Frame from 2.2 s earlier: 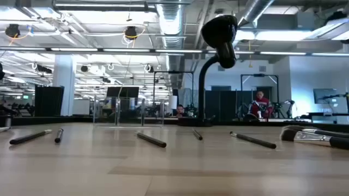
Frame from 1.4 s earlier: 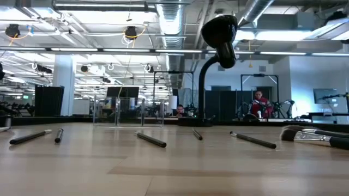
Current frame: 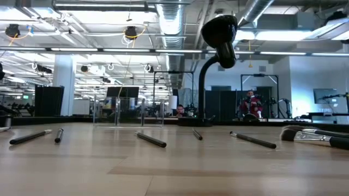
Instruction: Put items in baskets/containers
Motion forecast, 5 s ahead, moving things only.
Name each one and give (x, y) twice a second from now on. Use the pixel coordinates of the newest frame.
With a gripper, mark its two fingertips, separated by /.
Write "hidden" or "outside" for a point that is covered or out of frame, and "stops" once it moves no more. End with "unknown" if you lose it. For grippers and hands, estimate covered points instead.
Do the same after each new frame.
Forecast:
large fluffy powder brush: (319, 133) (319, 133) (319, 133) (319, 133) (319, 133) (319, 133) (319, 133) (319, 133) (319, 133) (317, 132) (280, 111)
robot's left gripper: outside outside outside outside (130, 1)/outside (140, 28)/(140, 26) (141, 28)/(140, 23) stops
robot's right gripper: outside outside outside outside outside outside (269, 56)/(267, 60) (316, 89)/(315, 95) (310, 117)/(320, 119) (310, 141)/(317, 140) (263, 115)/(263, 116)

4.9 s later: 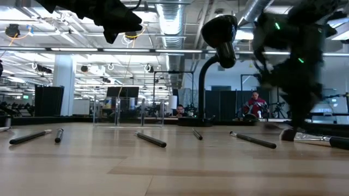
large fluffy powder brush: (306, 128) (190, 60) (149, 68) (146, 95) (147, 98) (149, 102) stops
large brush with silver ferrule: (322, 139) (322, 139) (322, 139) (322, 139) (322, 139) (322, 139) (322, 139) (322, 139) (321, 139) (309, 135) (252, 114)
robot's left gripper: (141, 28)/(140, 23) (141, 27)/(141, 22) (139, 17)/(138, 11) (136, 9)/(134, 2) (132, 1)/outside (132, 1)/outside (132, 1)/outside outside outside stops
robot's right gripper: (283, 126)/(284, 126) (177, 40)/(177, 41) (141, 71)/(143, 72) (141, 91)/(144, 92) (145, 68)/(150, 71) (255, 68)/(249, 76) (322, 97)/(312, 98) (291, 88)/(290, 97) (298, 136)/(300, 140) (285, 144)/(285, 144) (187, 23)/(187, 24)

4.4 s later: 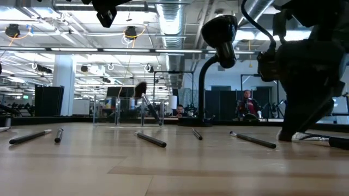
large brush with silver ferrule: (320, 139) (263, 118) (206, 97) (149, 76) (149, 96) (147, 106) stops
medium brush with long silver ferrule: (3, 129) (3, 129) (3, 129) (3, 129) (3, 129) (3, 129) (3, 129) (4, 129) (8, 129) (11, 130) (23, 131)
robot's left gripper: outside outside outside outside (129, 9)/(126, 1) (22, 71)/(27, 65) outside outside outside outside (72, 89)/(73, 87)
robot's right gripper: (287, 143)/(289, 145) (198, 53)/(198, 53) (169, 27)/(169, 27) (145, 64)/(145, 64) (143, 73)/(143, 74) (140, 71)/(145, 72) (139, 70)/(145, 72) (139, 70)/(145, 72) (139, 70)/(145, 72) (139, 70)/(145, 72) (144, 31)/(149, 34)

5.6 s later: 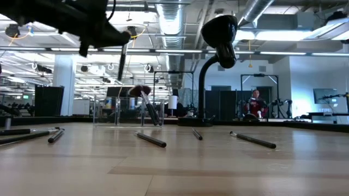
round-headed blush brush: (123, 56) (145, 69) (149, 80) (154, 91) (159, 103) stops
slim black eyeshadow brush: (253, 140) (253, 140) (253, 140) (253, 140) (253, 140) (253, 140) (256, 139) (261, 138) (238, 113) (196, 72) (157, 44)
robot's left gripper: (128, 40)/(129, 40) (147, 52)/(148, 51) (154, 72)/(155, 71) (153, 81)/(156, 80) (149, 48)/(152, 45) (137, 43)/(140, 40) (136, 46)/(138, 43) (136, 46)/(138, 43) (136, 46)/(138, 43) (133, 28)/(134, 23) outside
robot's right gripper: outside (216, 27)/(215, 32) (202, 26)/(202, 32) (203, 23)/(202, 30) (219, 55)/(218, 64) (236, 129)/(244, 133) (215, 147)/(223, 146) (224, 147)/(225, 147) (199, 46)/(199, 46) (167, 7)/(167, 7) (140, 18)/(140, 18)

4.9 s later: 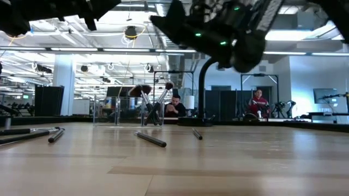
slim black eyeshadow brush: (162, 39) (136, 65) (125, 86) (124, 100) (126, 106) stops
robot's right gripper: (147, 17)/(147, 17) (120, 42)/(120, 42) (114, 64)/(114, 64) (107, 81)/(109, 81) (105, 71)/(109, 71) (119, 47)/(125, 46) (182, 32)/(184, 31) (255, 31)/(251, 31) (231, 58)/(235, 65) (192, 112)/(201, 115) (183, 131)/(193, 132)

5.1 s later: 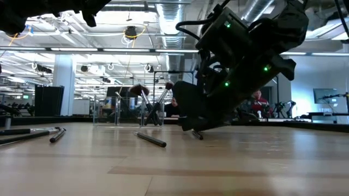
thin black small-tipped brush: (197, 134) (221, 133) (219, 133) (218, 133) (218, 133) (209, 132) (203, 132) (205, 132) (203, 128) (192, 106) (179, 72)
robot's left gripper: outside outside outside outside outside outside outside outside outside (126, 10)/(124, 3) (143, 49)/(142, 41)
robot's right gripper: (185, 132)/(194, 133) (192, 141)/(193, 140) (190, 139)/(195, 137) (206, 96)/(211, 93) (203, 114)/(207, 115) (194, 141)/(198, 140) (191, 140)/(193, 139) (193, 144)/(196, 143) (190, 137)/(191, 137) (178, 101)/(179, 101) (158, 57)/(159, 58)

